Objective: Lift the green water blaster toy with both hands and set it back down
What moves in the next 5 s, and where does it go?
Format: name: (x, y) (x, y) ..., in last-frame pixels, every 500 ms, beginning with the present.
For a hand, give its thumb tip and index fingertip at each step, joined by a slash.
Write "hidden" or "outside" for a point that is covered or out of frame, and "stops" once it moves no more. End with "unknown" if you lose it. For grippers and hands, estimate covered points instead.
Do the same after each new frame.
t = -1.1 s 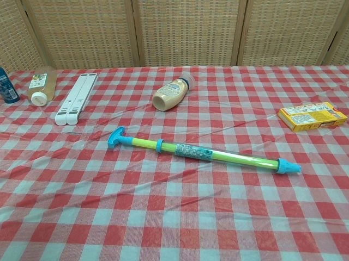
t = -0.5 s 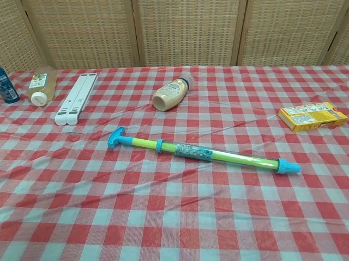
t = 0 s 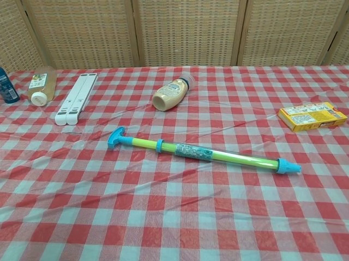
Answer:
green and blue water blaster toy: (204, 153) (204, 153) (204, 153) (204, 153) (204, 153) (204, 153) (204, 153) (202, 150) (195, 139) (179, 102) (164, 81)
left robot hand: outside outside (66, 107)/(70, 90) (96, 122)/(102, 108) (110, 132)/(117, 120) (118, 138)/(124, 128) (126, 145)/(132, 134) (127, 144)/(133, 134) (120, 123)/(125, 113) (100, 95)/(104, 84) (82, 80)/(86, 68)

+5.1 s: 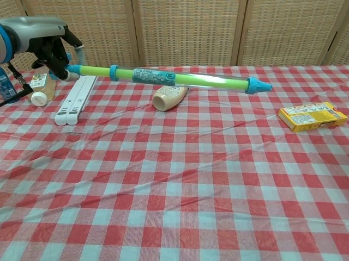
green and blue water blaster toy: (161, 77) (158, 77) (171, 77) (187, 77) (201, 78) (202, 76) (200, 76) (204, 77) (210, 78) (210, 82) (211, 82)
left robot hand: (79, 77)/(82, 66) (74, 79)/(78, 67) (83, 81)/(87, 69) (97, 82)/(100, 71) (109, 81)/(112, 70) (109, 81)/(112, 69) (108, 81)/(111, 70) (101, 83)/(103, 71) (85, 87)/(84, 75) (64, 92)/(64, 80) (54, 94)/(55, 82)
right robot hand: outside (324, 88)/(313, 55) (308, 91)/(299, 61) (295, 83)/(291, 59) (292, 81)/(288, 61) (292, 84)/(287, 67) (290, 87)/(288, 71) (301, 86)/(300, 70) (327, 86)/(325, 69) (346, 89)/(345, 73) outside

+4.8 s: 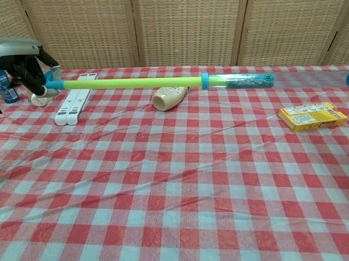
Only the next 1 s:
green and blue water blaster toy: (210, 82) (212, 83) (204, 156)
left robot hand: (58, 93)/(58, 81) (49, 95)/(50, 83) (34, 128)/(58, 94)

